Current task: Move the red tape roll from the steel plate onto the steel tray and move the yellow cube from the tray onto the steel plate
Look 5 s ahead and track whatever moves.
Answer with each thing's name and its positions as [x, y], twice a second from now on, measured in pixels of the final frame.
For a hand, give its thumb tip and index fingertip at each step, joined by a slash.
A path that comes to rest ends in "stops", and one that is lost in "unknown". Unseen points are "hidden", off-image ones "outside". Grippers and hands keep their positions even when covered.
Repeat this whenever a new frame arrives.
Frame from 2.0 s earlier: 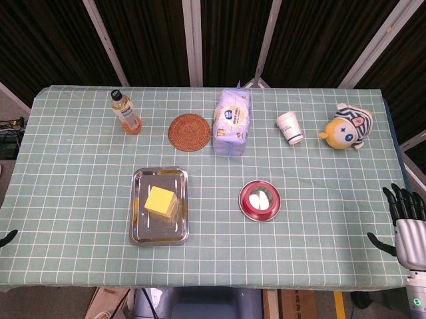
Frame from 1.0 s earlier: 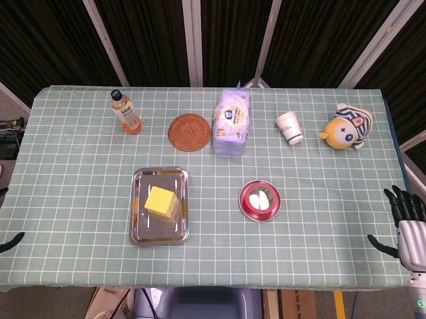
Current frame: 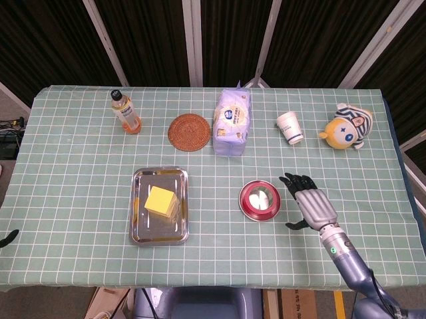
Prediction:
red tape roll: [260, 199] [260, 199] [260, 199] [260, 201] [257, 199] [245, 183] [226, 174] [222, 179] stops
left robot hand: [19, 231]/[0, 187] [16, 230]/[0, 187] [15, 230]/[0, 186] [15, 229]/[0, 186] [16, 229]/[0, 185] [13, 227]/[0, 183] [9, 225]/[0, 182] [9, 225]/[0, 181] [20, 224]/[0, 179] [63, 221]/[66, 176] [111, 224]/[128, 185]
right robot hand: [286, 225]/[280, 177] [268, 223]/[259, 179] [264, 222]/[254, 179] [262, 220]/[252, 177] [263, 217]/[251, 182] [246, 201]/[240, 165] [226, 191]/[220, 157] [220, 197]/[213, 156] [265, 201]/[260, 155] [327, 242]/[335, 193] [335, 241]/[348, 193]

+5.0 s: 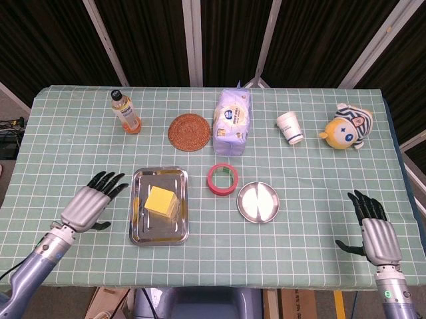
yellow cube: [160, 201] [160, 201] [160, 201] [160, 202] [174, 207] [208, 220] [227, 228] stops
left robot hand: [111, 224]/[128, 185] [142, 221]/[162, 186] [152, 219]/[172, 185] [155, 217]/[173, 188] [169, 220]/[187, 194] [202, 232]/[222, 207] [215, 237]/[240, 210] [211, 217]/[232, 183] [211, 202]/[227, 167] [219, 200]/[233, 165] [224, 203]/[238, 169]
right robot hand: [335, 241]/[348, 193] [335, 240]/[349, 193] [335, 241]/[349, 194] [335, 243]/[349, 195] [336, 242]/[350, 194] [339, 240]/[356, 193] [343, 239]/[362, 191] [345, 239]/[365, 191] [350, 236]/[370, 191] stops

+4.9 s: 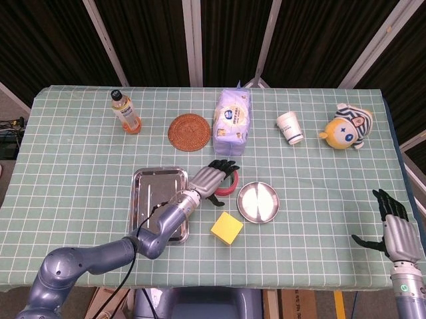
red tape roll: [222, 179] [220, 181] [212, 173] [164, 186] [149, 197] stops
left robot hand: [224, 204]/[239, 167] [223, 200]/[235, 173] [216, 191]/[227, 162] [166, 203]/[179, 175] [151, 213]/[165, 171] [138, 211]/[146, 173] [95, 223]/[92, 185] [85, 226]/[78, 186] [85, 225]/[77, 186] stops
right robot hand: [352, 235]/[373, 191] [353, 235]/[373, 190] [352, 236]/[372, 191] [350, 238]/[369, 192] [349, 238]/[369, 193] [339, 238]/[353, 191] [288, 233]/[279, 185] [251, 238]/[229, 195] [234, 245]/[208, 206] [234, 241]/[212, 208] [238, 242]/[221, 214]

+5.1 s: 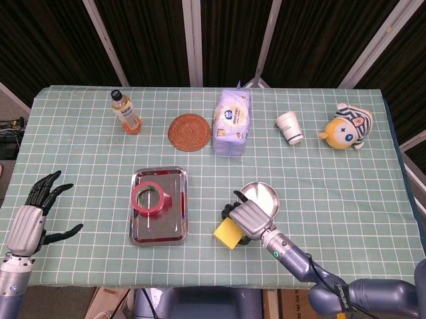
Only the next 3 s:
yellow cube: [230, 233] [232, 227] [256, 197] [268, 197] stops
left robot hand: [83, 225]/[73, 185] [81, 224]/[71, 184] [77, 223]/[65, 183] [79, 223]/[67, 183] [79, 223]/[68, 183] [75, 222]/[64, 182] [64, 228]/[55, 189]
right robot hand: [239, 243]/[222, 215] [241, 237]/[225, 211] [262, 208]/[252, 179] [274, 208]/[265, 180] [272, 213]/[257, 173] [298, 209]/[284, 165] [328, 223]/[330, 177]

